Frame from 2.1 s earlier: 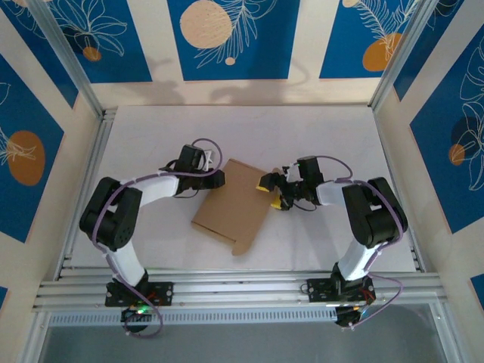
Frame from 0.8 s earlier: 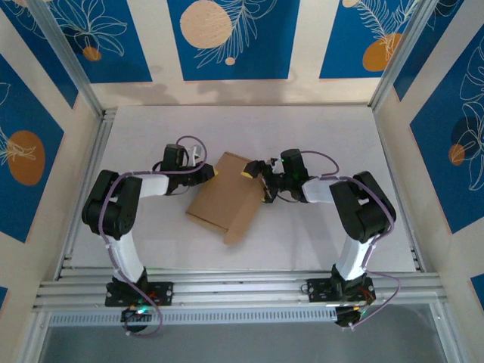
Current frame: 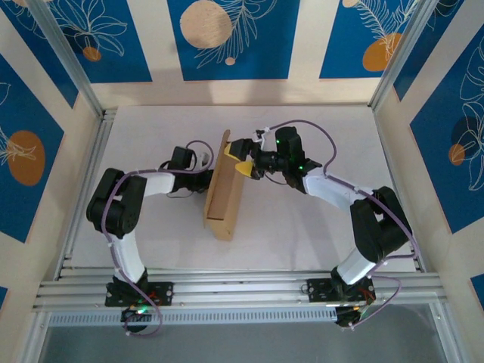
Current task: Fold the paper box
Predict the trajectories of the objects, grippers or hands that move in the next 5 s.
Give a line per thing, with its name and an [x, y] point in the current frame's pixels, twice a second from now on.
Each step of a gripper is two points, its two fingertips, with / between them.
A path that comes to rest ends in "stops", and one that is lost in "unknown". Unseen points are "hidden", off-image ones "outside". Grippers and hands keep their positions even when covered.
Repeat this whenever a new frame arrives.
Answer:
brown cardboard box: [226, 188] [233, 190] [234, 190] [232, 190] [230, 188] [230, 188] [230, 188] [231, 188] [233, 190] [237, 193] [239, 194]
robot's left gripper: [217, 186]/[225, 182] [213, 177]/[223, 174] [205, 169]/[216, 168] [224, 164]/[236, 165] [224, 159]/[236, 162] [223, 135]/[240, 144] [231, 157]/[250, 177] [231, 164]/[249, 185] [235, 175]/[245, 191] [242, 179]/[246, 195] [245, 177]/[249, 194]
robot's right gripper: [225, 152]/[236, 166] [239, 157]/[249, 169] [252, 181]/[252, 181] [235, 204]/[236, 204] [234, 198]/[234, 198] [263, 178]/[264, 179] [281, 170]/[283, 171] [284, 167]/[287, 169] [289, 142]/[298, 148] [286, 153]/[295, 149] [286, 163]/[292, 149]

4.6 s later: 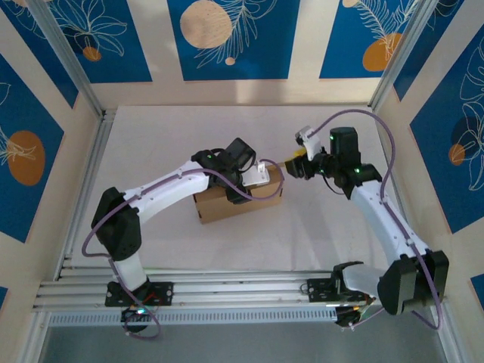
robot's left gripper: [243, 179]/[247, 196] [246, 177]/[250, 194] [246, 177]/[250, 195] [245, 178]/[249, 195] [244, 176]/[249, 193] [243, 173]/[249, 189] [242, 170]/[249, 187] [241, 167]/[250, 186] [195, 153]/[215, 170] [178, 176]/[192, 184] [177, 180]/[188, 187]
robot's right gripper: [285, 161]/[294, 154] [284, 169]/[289, 155] [288, 171]/[291, 165] [286, 171]/[286, 171] [282, 166]/[282, 166] [277, 162]/[278, 161] [276, 159]/[276, 159] [276, 159]/[276, 159] [278, 164]/[279, 164] stops

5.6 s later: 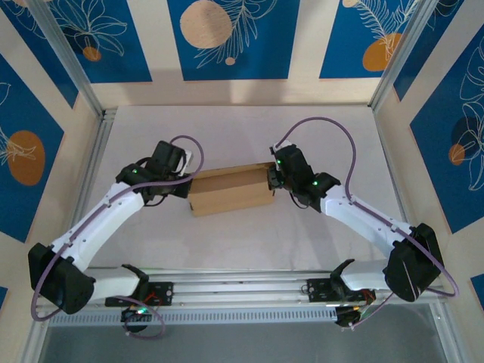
robot's left gripper: [184, 182]/[184, 182] [183, 178]/[184, 178] [183, 178]/[183, 178] [183, 180]/[184, 180] [184, 181]/[184, 181] [185, 178]/[186, 178] [186, 178]/[186, 178] [186, 177]/[186, 177] [180, 179]/[191, 179] [184, 180]/[203, 183] [174, 166]/[194, 162]
robot's right gripper: [274, 169]/[274, 169] [272, 170]/[273, 170] [272, 170]/[272, 170] [271, 171]/[272, 171] [271, 172]/[272, 172] [274, 179]/[283, 178] [277, 162]/[288, 166] [265, 162]/[277, 167] [266, 167]/[274, 170] stops

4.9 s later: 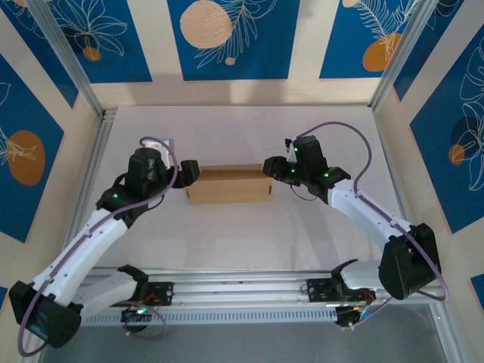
robot's left gripper: [174, 166]/[195, 164] [182, 174]/[196, 168] [183, 174]/[195, 168] [183, 173]/[196, 168] [184, 174]/[195, 169] [185, 176]/[194, 171] [185, 177]/[194, 172] [184, 177]/[194, 172] [182, 180]/[194, 173] [172, 182]/[186, 174] [180, 169]/[190, 163]
robot's right gripper: [265, 167]/[273, 170] [265, 167]/[273, 170] [267, 167]/[277, 171] [272, 166]/[279, 169] [271, 169]/[275, 171] [271, 169]/[275, 171] [273, 174]/[281, 178] [271, 174]/[278, 179] [272, 176]/[274, 177] stops

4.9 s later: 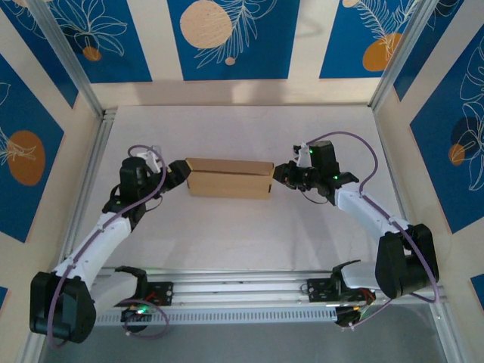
brown cardboard box: [230, 178] [230, 178] [229, 178] [228, 178] [226, 178] [225, 177] [223, 174] [228, 183] [232, 200] [232, 201] [235, 204]
robot's left gripper: [179, 171]/[190, 165] [178, 169]/[187, 162] [182, 168]/[188, 163] [182, 170]/[184, 168] [180, 169]/[182, 166] [182, 167]/[185, 164] [180, 167]/[184, 164] [184, 183]/[189, 181] [181, 206]/[195, 201] [191, 202]/[202, 198] [196, 207]/[207, 204]
robot's right gripper: [272, 175]/[275, 176] [272, 175]/[274, 176] [271, 174]/[273, 175] [270, 173]/[273, 175] [268, 163]/[278, 169] [257, 167]/[268, 171] [257, 164]/[265, 166] [264, 183]/[272, 183] [271, 198]/[285, 199] [265, 203]/[274, 206] [271, 202]/[278, 205]

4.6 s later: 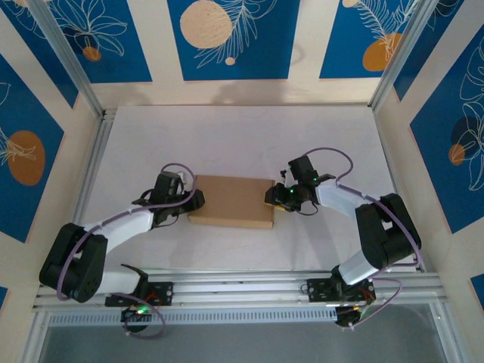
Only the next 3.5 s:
robot's left gripper: [192, 201]/[203, 198] [197, 209]/[207, 206] [193, 211]/[210, 207] [163, 159]/[191, 158] [137, 182]/[164, 182] [142, 174]/[168, 174] stops
robot's right gripper: [265, 202]/[274, 205] [272, 204]/[279, 206] [273, 204]/[285, 209] [283, 152]/[307, 157] [306, 168]/[331, 169] [312, 175]/[336, 177] [304, 169]/[328, 167] [304, 169]/[328, 167]

